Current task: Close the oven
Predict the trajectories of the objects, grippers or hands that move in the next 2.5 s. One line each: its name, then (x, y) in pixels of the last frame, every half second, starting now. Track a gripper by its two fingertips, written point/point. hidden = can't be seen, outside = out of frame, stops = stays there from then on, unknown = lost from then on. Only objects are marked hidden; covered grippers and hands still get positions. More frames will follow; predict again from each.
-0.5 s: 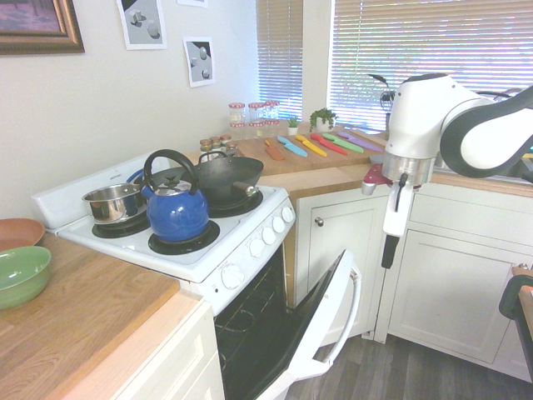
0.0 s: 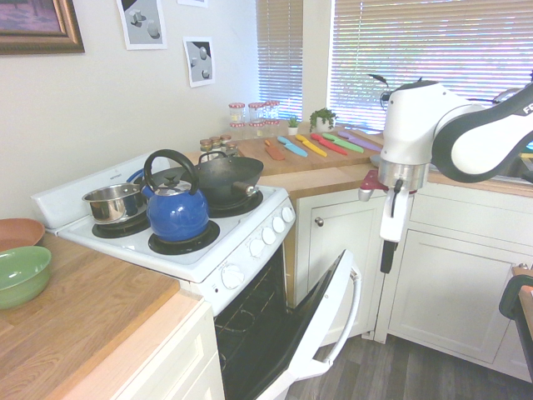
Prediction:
white oven door: (303, 340) (303, 340) (303, 340) (297, 340) (282, 335) (263, 327)
robot gripper: (384, 273)/(386, 270) (374, 315)/(376, 312) (354, 335)/(356, 332) (331, 334)/(334, 330) (306, 325)/(308, 321) (278, 310)/(280, 307)

